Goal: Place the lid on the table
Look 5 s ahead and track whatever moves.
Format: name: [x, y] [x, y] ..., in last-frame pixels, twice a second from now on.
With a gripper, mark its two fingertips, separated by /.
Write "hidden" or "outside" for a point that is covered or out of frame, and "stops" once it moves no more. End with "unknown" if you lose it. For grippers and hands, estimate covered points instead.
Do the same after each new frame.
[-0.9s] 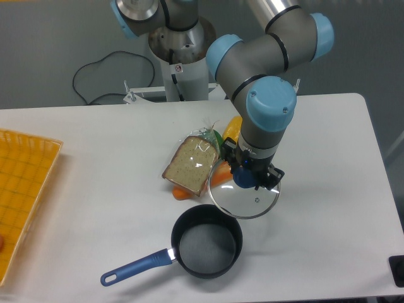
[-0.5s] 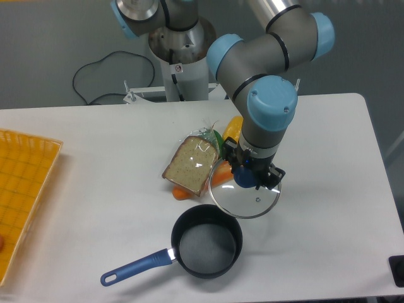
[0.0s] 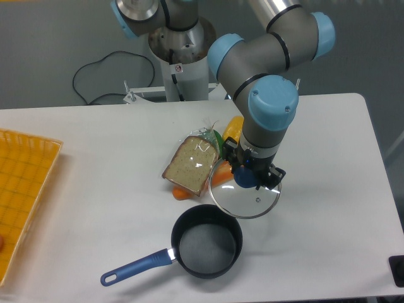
glass lid with blue knob: [244, 188] [248, 189] [258, 191] [268, 193] [278, 195] [282, 196] [284, 197] [286, 199] [286, 200] stops
gripper: [257, 185]/[237, 172] [260, 186]/[240, 173] [273, 188]/[253, 173] [284, 195]/[265, 180] [290, 194]/[272, 180] [295, 195]/[277, 181] [296, 198]/[279, 184] [298, 200]/[281, 186] [298, 201]/[281, 187] [298, 204]/[281, 190] [296, 204]/[280, 190]

